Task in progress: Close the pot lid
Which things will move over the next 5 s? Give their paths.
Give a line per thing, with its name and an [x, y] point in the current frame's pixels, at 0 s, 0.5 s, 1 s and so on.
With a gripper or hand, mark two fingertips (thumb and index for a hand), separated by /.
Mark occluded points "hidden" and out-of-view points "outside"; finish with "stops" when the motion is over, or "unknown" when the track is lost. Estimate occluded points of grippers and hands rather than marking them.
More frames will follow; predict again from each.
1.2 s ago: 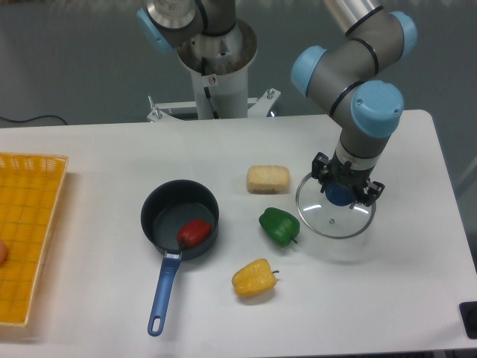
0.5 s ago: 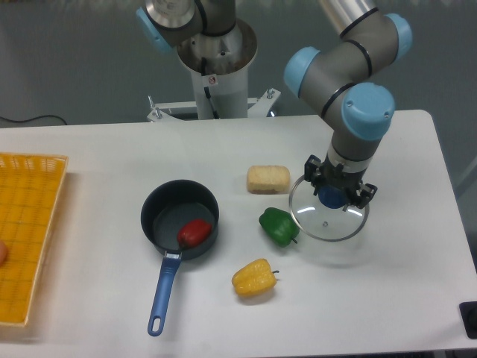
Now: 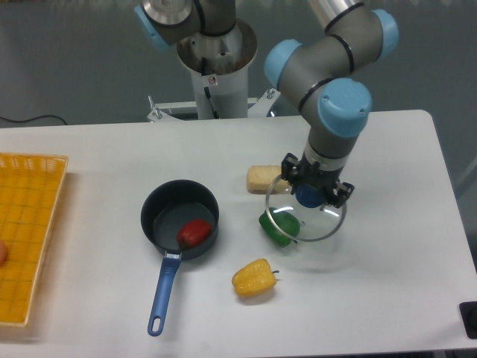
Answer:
glass lid with blue knob: [306, 207] [278, 204] [247, 202] [228, 205] [210, 208] [192, 211] [187, 211] [181, 212] stops
gripper: [321, 206]/[297, 193] [292, 202]/[268, 190] [259, 199]/[235, 187] [227, 199]/[204, 187] [208, 206]/[185, 195] [203, 210]/[180, 199] [193, 211]/[171, 200] [190, 211]/[169, 200] [189, 213]/[167, 201] stops

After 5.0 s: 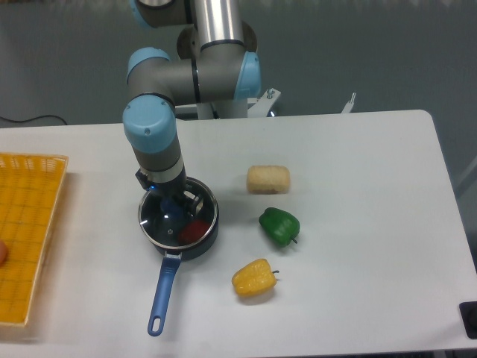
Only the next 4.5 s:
yellow bell pepper: [254, 278] [254, 278] [254, 278] [254, 278] [254, 278] [254, 278] [254, 278] [254, 278] [241, 256] [237, 251]
green bell pepper: [279, 227] [279, 227] [279, 227] [279, 227] [279, 227] [279, 227] [279, 227] [279, 227] [279, 227] [279, 245]
human hand: outside outside outside outside outside outside outside [284, 308]/[263, 274] [264, 275]/[254, 244] [287, 270]/[288, 242]
gripper: [186, 213]/[165, 202] [186, 214]/[165, 202] [186, 214]/[165, 203] [187, 215]/[165, 203] [189, 215]/[165, 202] [191, 216]/[162, 200] [196, 215]/[162, 197] [224, 210]/[188, 192] [302, 180]/[268, 157] [338, 172]/[309, 142]

